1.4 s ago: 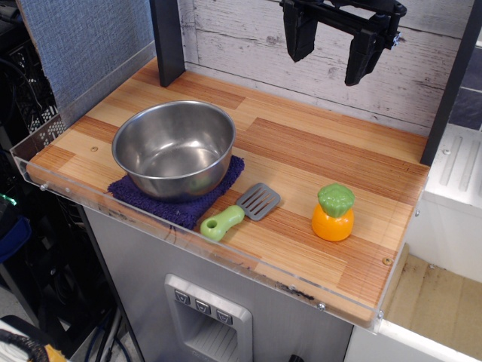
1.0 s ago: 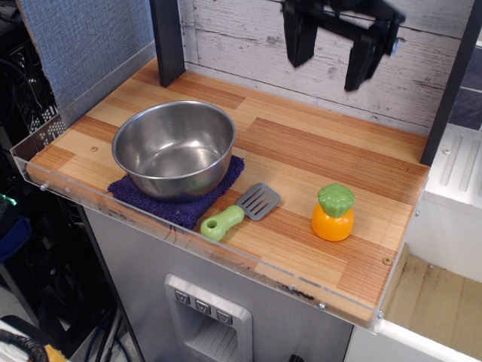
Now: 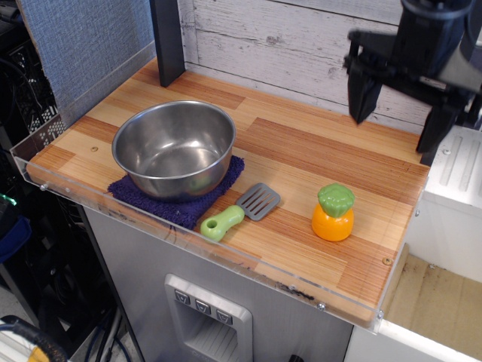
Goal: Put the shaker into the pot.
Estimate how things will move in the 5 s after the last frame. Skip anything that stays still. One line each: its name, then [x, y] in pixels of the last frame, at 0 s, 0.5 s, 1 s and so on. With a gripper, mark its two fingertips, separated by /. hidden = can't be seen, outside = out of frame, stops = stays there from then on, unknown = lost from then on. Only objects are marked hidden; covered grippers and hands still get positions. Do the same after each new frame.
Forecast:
orange and green shaker: [333, 213] [333, 213] [339, 222] [343, 224] [346, 225] [337, 145] [216, 115] [141, 139] [144, 146] [195, 159] [213, 161]
steel pot: [174, 150] [174, 150] [174, 150] [174, 150] [174, 150] [174, 150] [174, 150] [174, 150] [174, 150] [180, 151] [189, 153]
purple cloth: [178, 183] [178, 183] [178, 183] [178, 183] [178, 183] [178, 183] [178, 183] [178, 183] [178, 183] [183, 184] [190, 186]
black robot gripper: [359, 122]/[423, 152] [332, 177]/[390, 205] [316, 205]/[368, 234] [313, 219]/[363, 247] [322, 225]/[360, 246] [307, 144]/[350, 162] [187, 117]/[228, 133] [113, 141]/[151, 155] [118, 149]/[153, 160] [170, 162]/[208, 174] [184, 129]/[231, 145]

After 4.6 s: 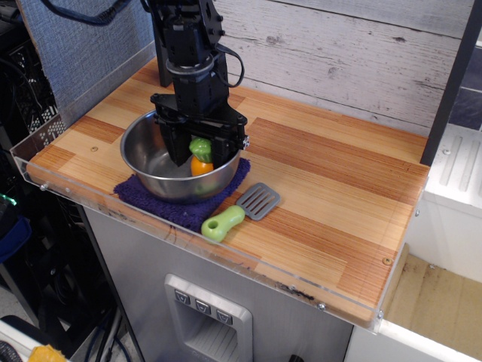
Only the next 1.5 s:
orange and green shaker: [205, 161] [215, 161] stops
steel pot: [182, 152] [190, 153] stops
black robot gripper: [180, 165]/[219, 177] [185, 120]/[234, 136] [186, 61]/[240, 80] [208, 57]/[260, 76]

